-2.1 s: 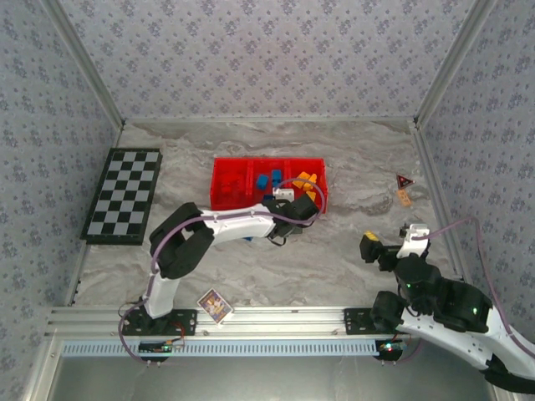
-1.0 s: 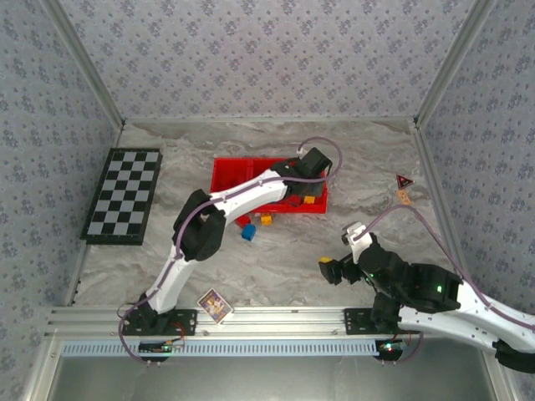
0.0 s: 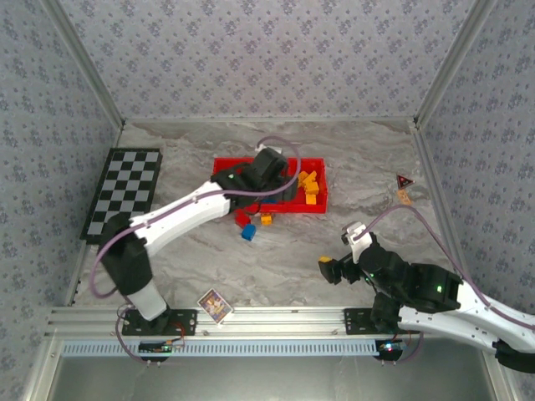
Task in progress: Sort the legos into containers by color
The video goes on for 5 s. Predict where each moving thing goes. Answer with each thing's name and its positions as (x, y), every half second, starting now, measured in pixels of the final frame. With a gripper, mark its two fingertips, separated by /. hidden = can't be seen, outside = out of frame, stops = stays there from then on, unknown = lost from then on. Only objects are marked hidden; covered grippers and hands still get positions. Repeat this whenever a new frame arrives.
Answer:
blue lego brick: (248, 232) hidden hidden hidden hidden hidden hidden hidden (268, 189) hidden (268, 189)
robot's left gripper: (258, 179)/(289, 184) (222, 221)/(253, 222) (219, 233)/(249, 237) (235, 235)/(258, 241) (241, 229)/(256, 232) (245, 231)/(253, 232) (246, 205)/(255, 205) (265, 178)/(274, 178) (260, 177)/(283, 177) (244, 194)/(275, 195) (246, 222)/(276, 221)
robot's right gripper: (321, 257)/(349, 239) (321, 256)/(350, 239) (323, 245)/(354, 243) (319, 241)/(347, 244) (307, 248)/(334, 248) (308, 248)/(335, 248) (329, 239)/(358, 242) (339, 239)/(368, 244) (331, 243)/(358, 247) stops

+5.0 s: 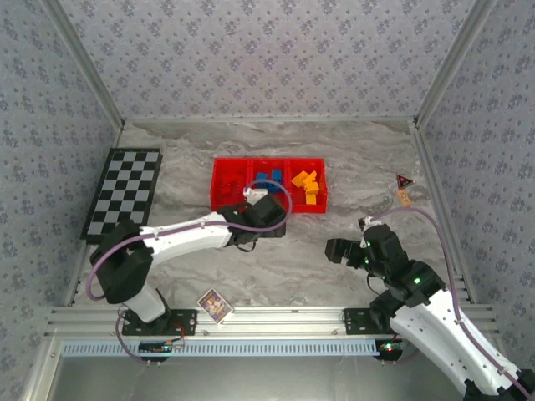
yellow lego brick: hidden hidden hidden (266, 221) hidden hidden hidden hidden hidden (298, 184) (296, 184)
robot's left gripper: (246, 222)/(276, 221) (254, 226)/(283, 224) (255, 223)/(279, 220) (257, 216)/(280, 214) (256, 215)/(279, 213) (259, 219)/(272, 217) (261, 218)/(269, 217) (273, 180)/(282, 180) (295, 149)/(303, 149) (292, 156)/(314, 157) (257, 157)/(288, 162)

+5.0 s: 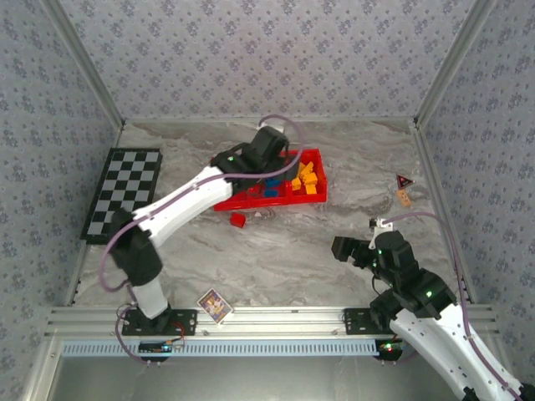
red lego brick: (237, 220) (237, 220) hidden hidden hidden hidden hidden hidden hidden (229, 183) (229, 183)
robot's left gripper: (258, 156)/(289, 161) (213, 207)/(244, 213) (216, 225)/(244, 234) (223, 220)/(247, 227) (233, 218)/(244, 220) (216, 199)/(229, 199) (210, 156)/(223, 154) (222, 169)/(234, 168) (220, 173)/(236, 172) (206, 164)/(237, 160) (167, 160)/(202, 160)
robot's right gripper: (337, 239)/(364, 242) (336, 239)/(364, 243) (335, 240)/(363, 244) (334, 240)/(362, 244) (334, 240)/(362, 244) (335, 240)/(363, 244) (335, 240)/(363, 245) (335, 240)/(363, 245) (335, 240)/(363, 245) (335, 239)/(363, 244) (335, 195)/(367, 195)

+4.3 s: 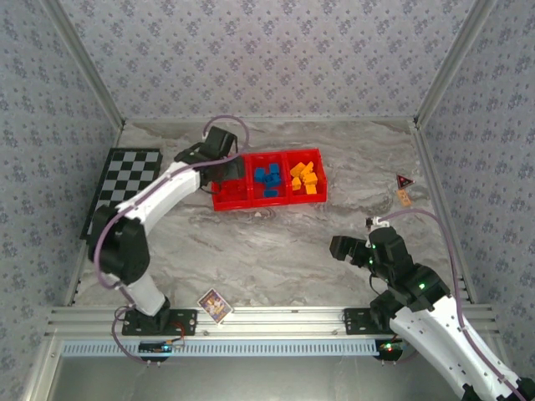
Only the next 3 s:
robot's left gripper: (214, 172)/(236, 168) (188, 156)/(220, 154) (151, 176)/(187, 177) (151, 183)/(186, 184) (153, 204)/(183, 202) (151, 204)/(180, 202) (148, 191)/(177, 188)
robot's right gripper: (335, 240)/(363, 245) (329, 218)/(358, 221) (364, 185)/(396, 189) (357, 197)/(386, 200) (362, 190)/(391, 194) stops

